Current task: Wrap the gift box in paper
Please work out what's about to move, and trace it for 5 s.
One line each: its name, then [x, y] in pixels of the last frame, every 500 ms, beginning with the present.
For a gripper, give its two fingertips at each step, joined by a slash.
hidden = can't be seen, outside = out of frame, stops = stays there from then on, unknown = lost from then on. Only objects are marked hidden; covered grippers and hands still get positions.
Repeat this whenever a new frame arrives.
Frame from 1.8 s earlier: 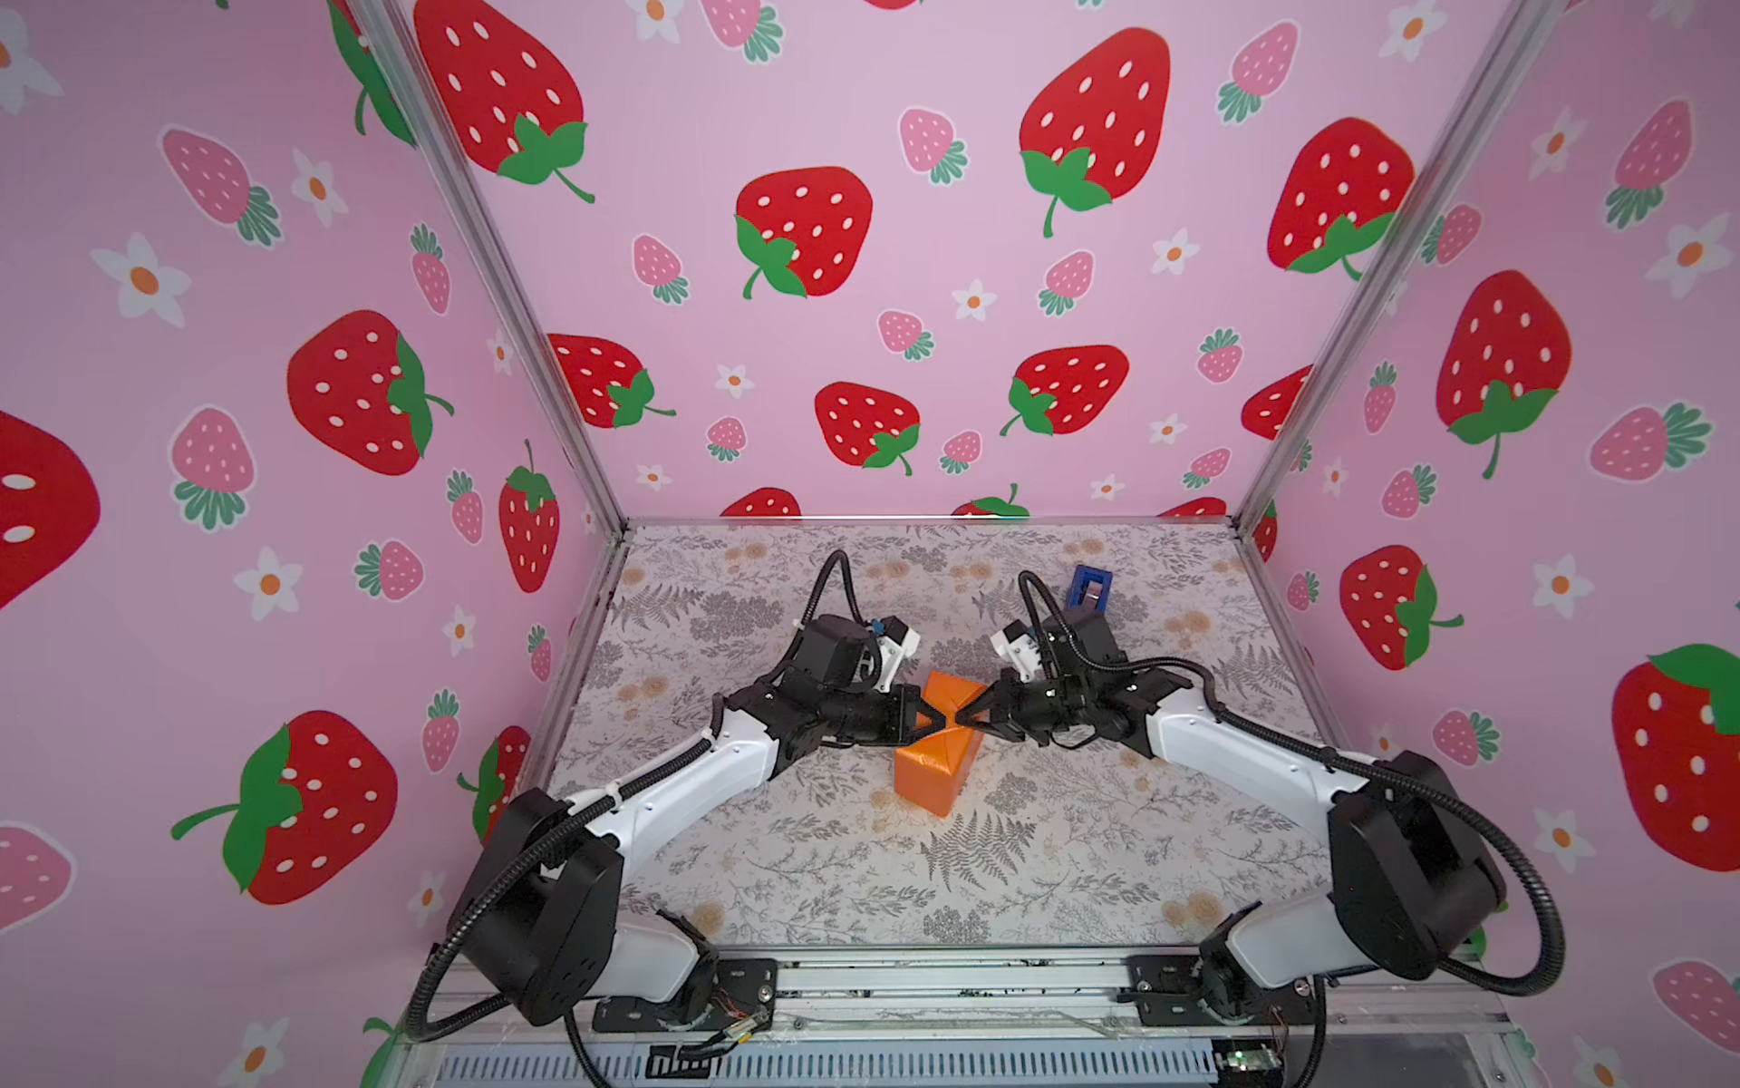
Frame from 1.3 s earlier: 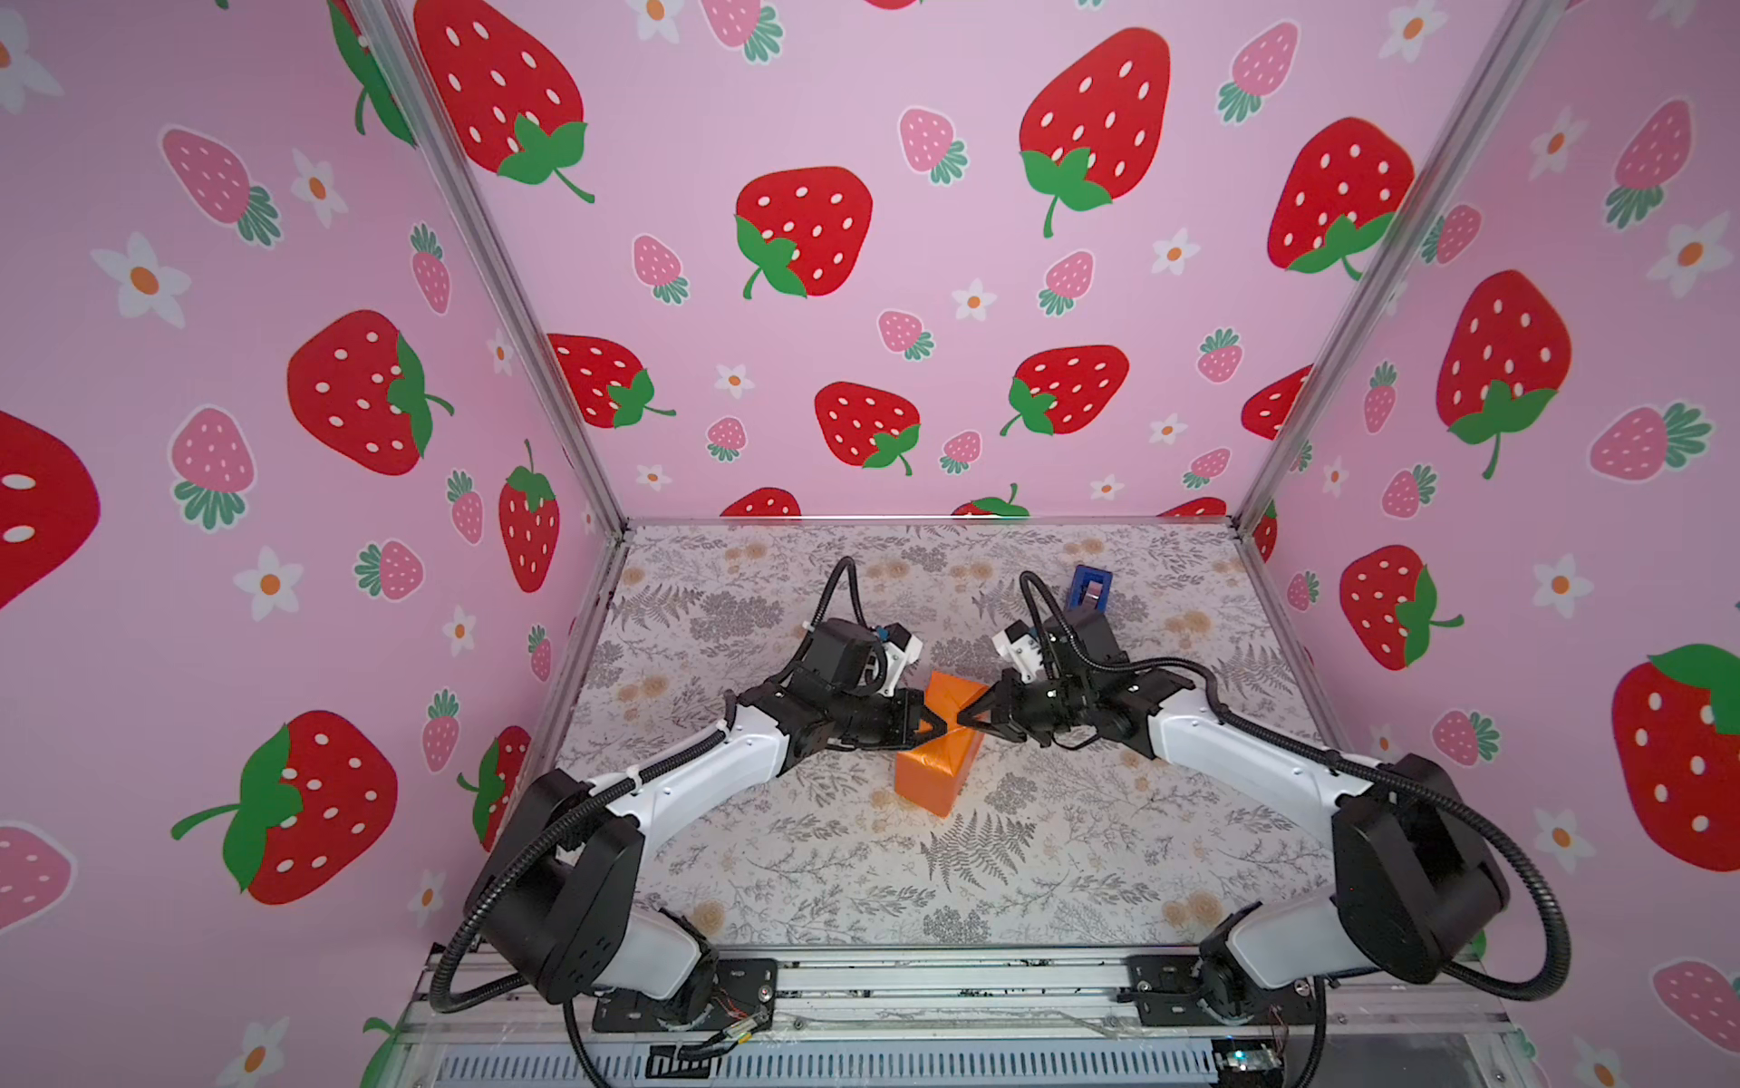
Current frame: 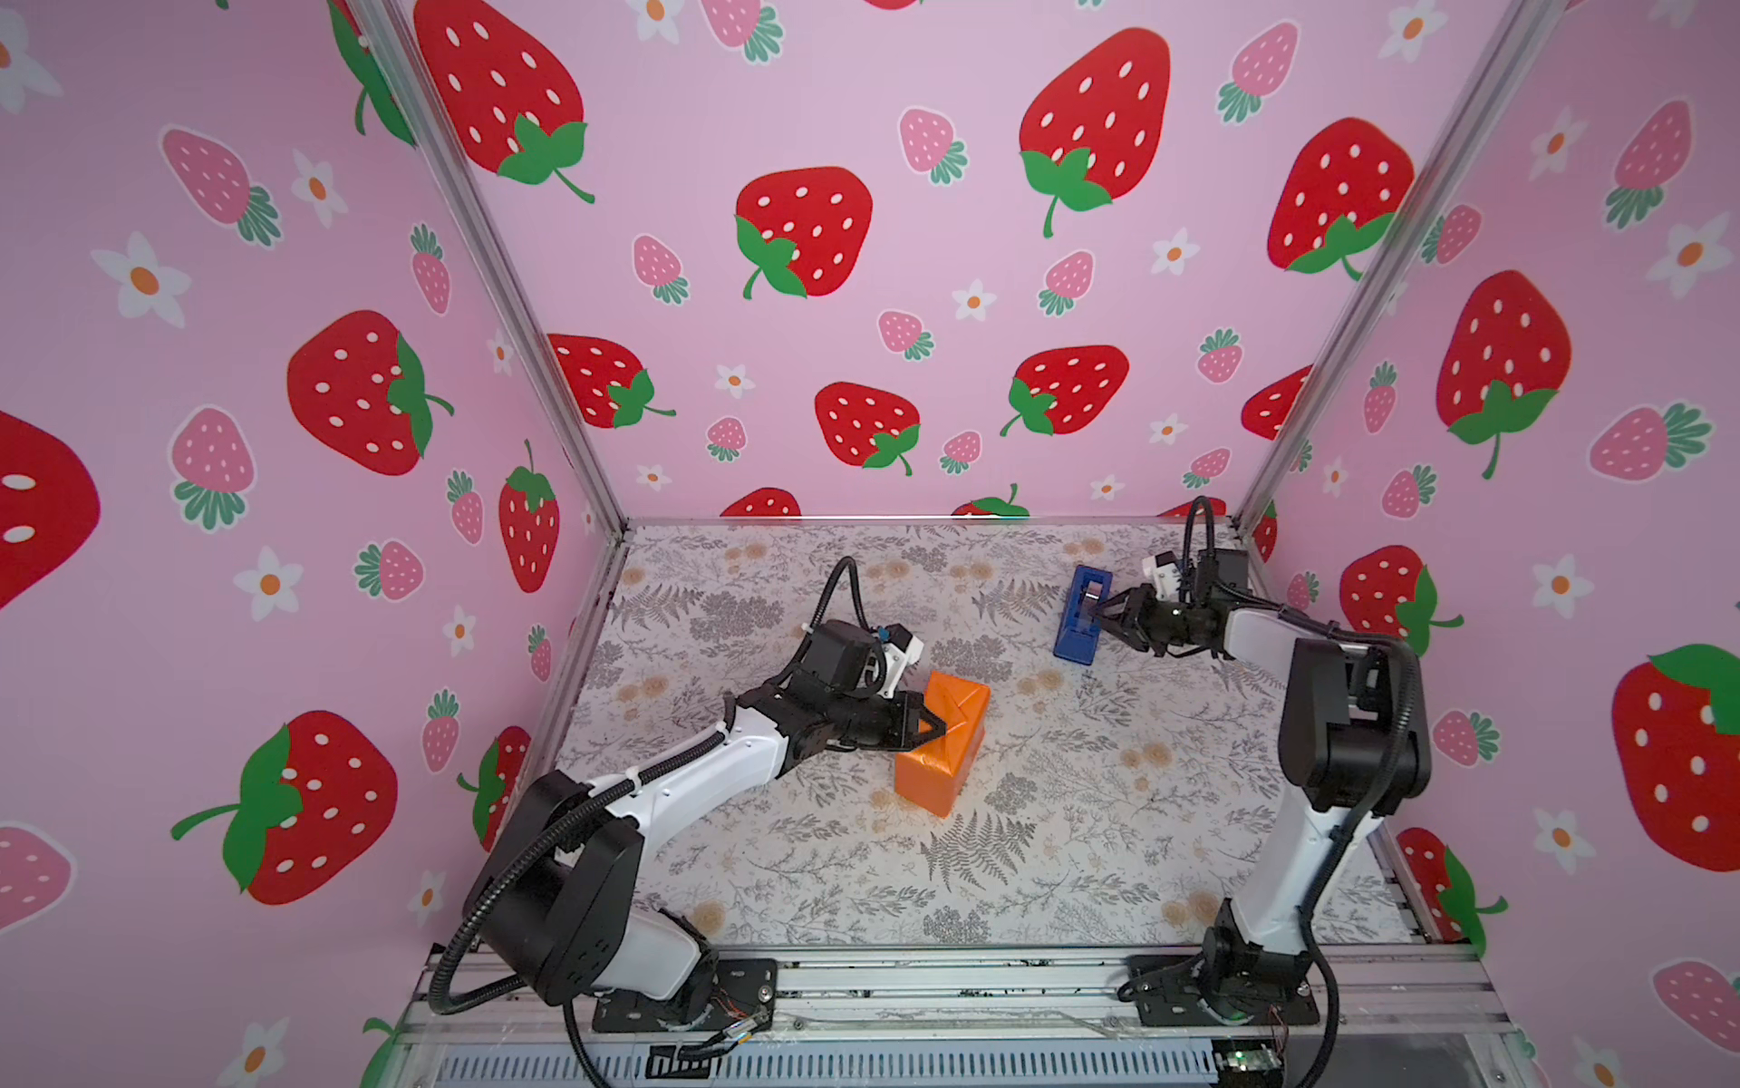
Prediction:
robot's right gripper: [1090, 609]/[1098, 620] [1077, 613]/[1081, 621] [1079, 615]/[1079, 615] [1068, 644]/[1068, 644] [1075, 674]/[1075, 674] [1080, 684]/[1080, 684] [965, 676]/[965, 676] [944, 717]/[944, 717] [948, 730]/[948, 730] stops

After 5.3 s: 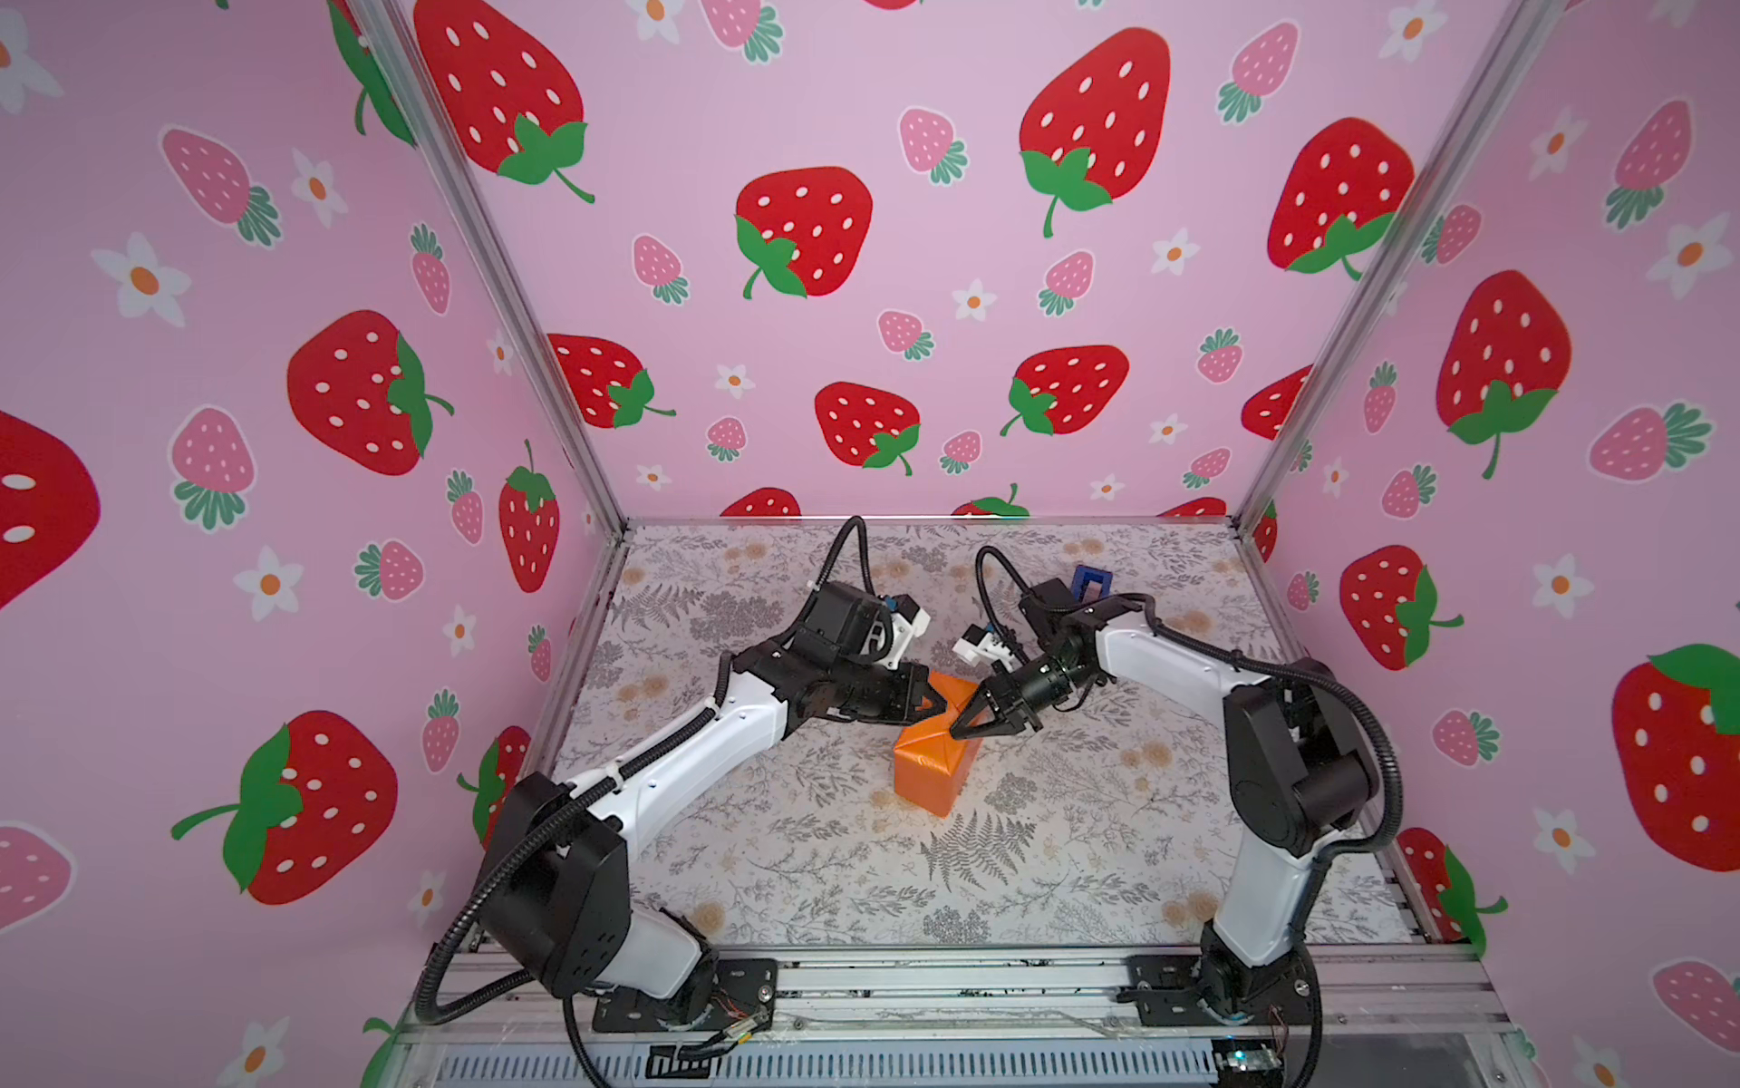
robot's right gripper: [954, 735]/[954, 735] [954, 735]/[954, 735] [967, 746]/[971, 749] [986, 714]/[992, 717] [942, 712]/[942, 712] [971, 747]/[971, 747] stops

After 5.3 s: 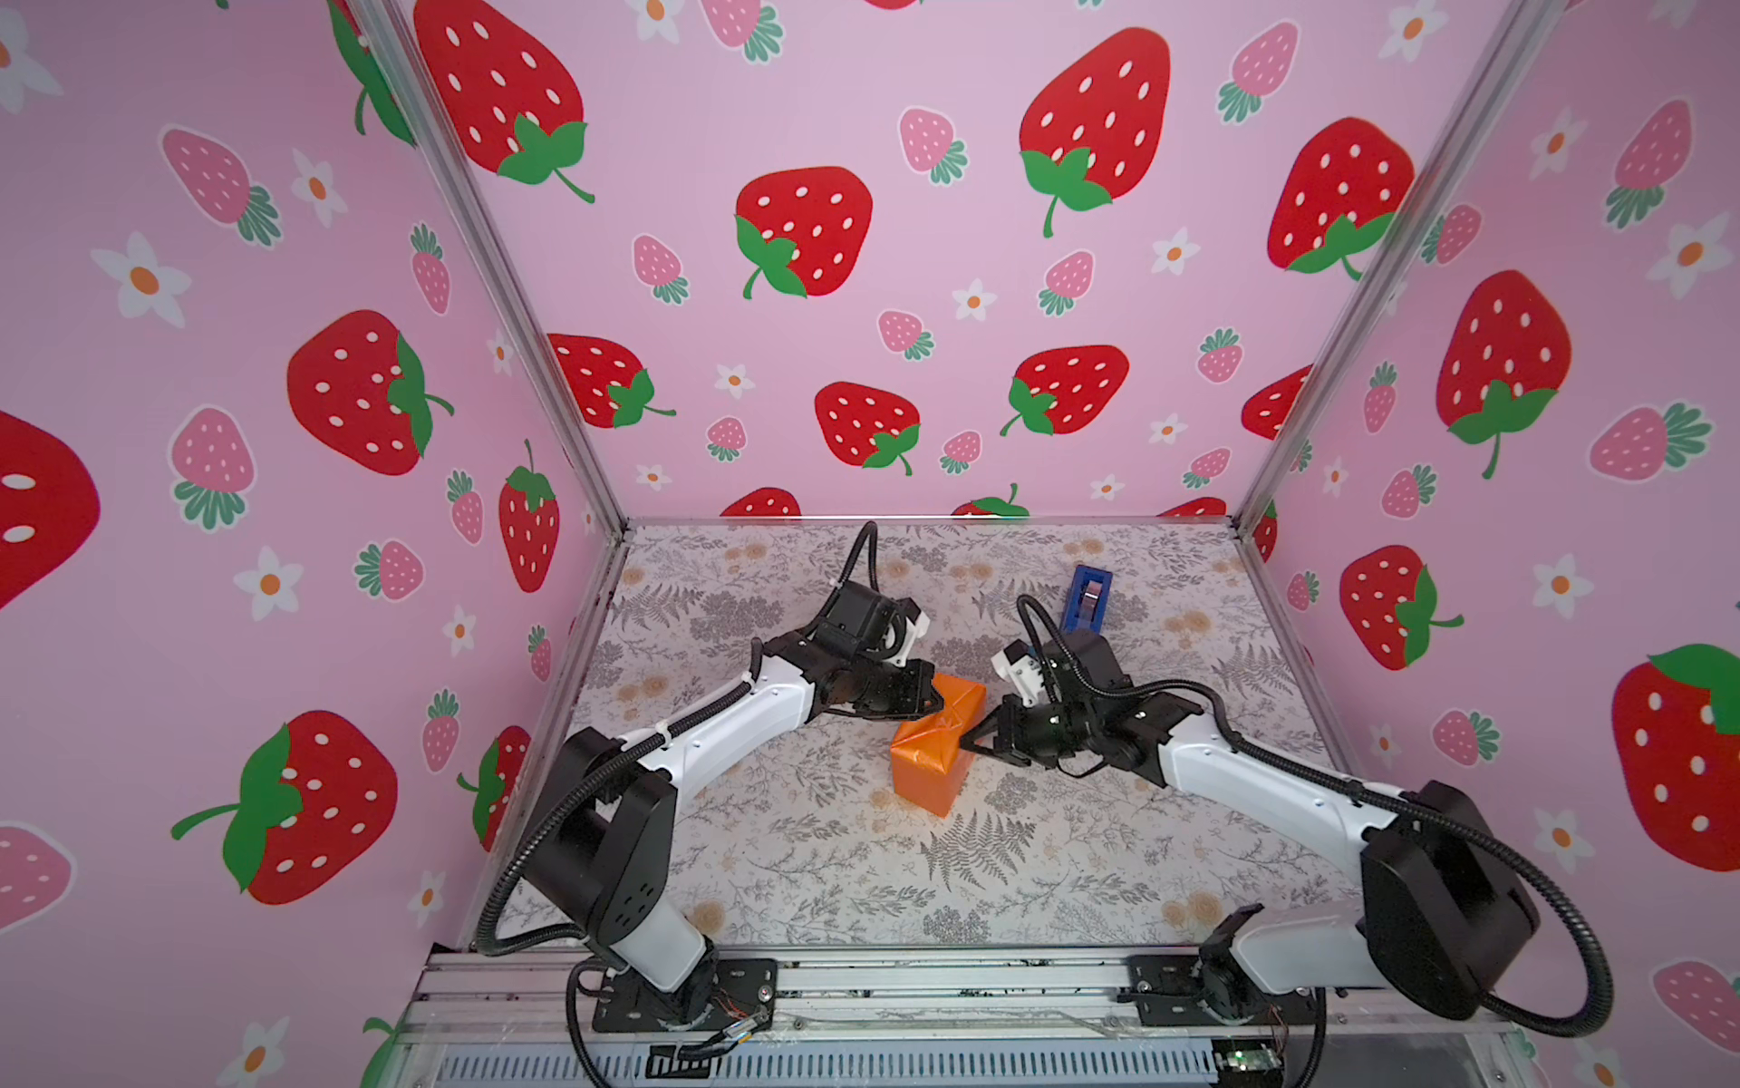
robot's left gripper: [941, 705]/[941, 705] [942, 706]/[942, 706] [927, 698]/[927, 698] [867, 716]/[867, 716] [858, 736]/[858, 736] [873, 755]/[873, 755] [812, 716]/[846, 711] [711, 675]/[777, 672] [688, 676]/[751, 671] stops
robot's right gripper: [961, 745]/[961, 745] [960, 755]/[960, 755] [981, 762]/[982, 763] [996, 782]/[1002, 786] [981, 776]/[987, 781] [973, 736]/[979, 740] [1078, 654]/[1124, 683] [1169, 689]/[1232, 711] [1151, 665]/[1217, 673] stops

